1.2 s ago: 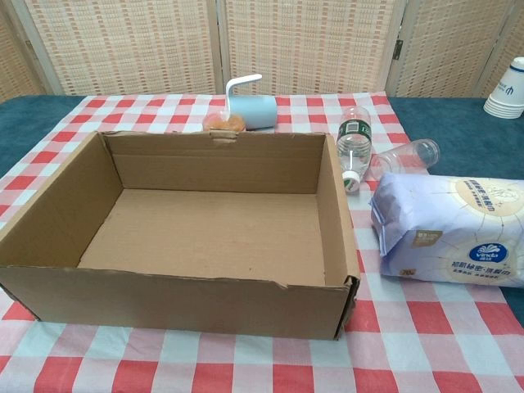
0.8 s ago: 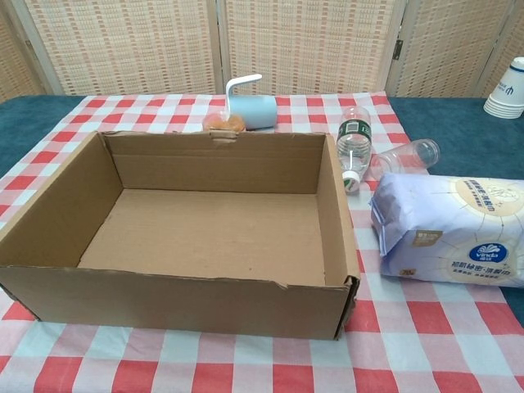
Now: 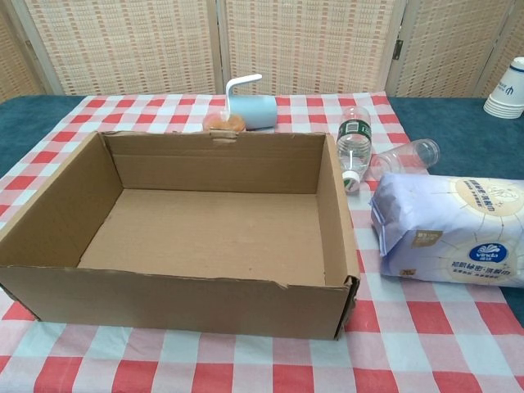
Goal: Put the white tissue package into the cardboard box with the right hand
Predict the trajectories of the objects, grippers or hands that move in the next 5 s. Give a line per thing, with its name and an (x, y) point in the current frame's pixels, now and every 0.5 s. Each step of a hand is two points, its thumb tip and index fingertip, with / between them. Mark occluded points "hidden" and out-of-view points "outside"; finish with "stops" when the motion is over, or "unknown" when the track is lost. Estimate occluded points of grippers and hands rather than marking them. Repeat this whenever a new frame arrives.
white-lavender tissue package: (477, 230) (477, 230) (477, 230) (477, 230) (478, 230) (480, 232) (486, 206) (465, 121) (351, 82) (221, 124) (205, 174)
right robot hand with orange fingertips: outside (518, 243)/(480, 129) (505, 250)/(453, 141) (490, 255)/(439, 153) (484, 258)/(433, 160) (480, 257)/(436, 168) (487, 229)/(449, 151) (473, 147)/(432, 64) (356, 106)/(314, 18) (219, 147)/(181, 57) (193, 173)/(152, 79)

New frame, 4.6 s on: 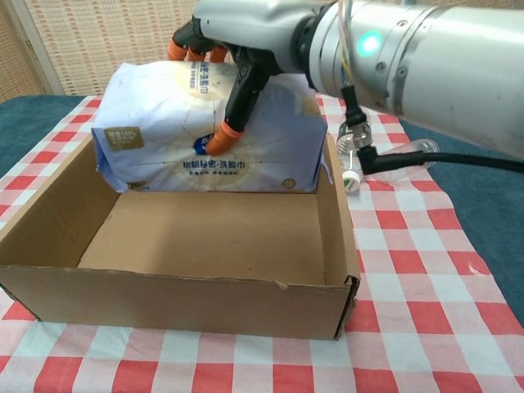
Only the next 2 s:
white-lavender tissue package: (210, 129) (204, 185) (204, 221) (208, 223) (208, 223)
right robot hand with orange fingertips: (208, 151)/(172, 63) (190, 178)/(147, 82) (187, 182)/(139, 78) (302, 148)/(246, 32) (455, 126)/(391, 0)

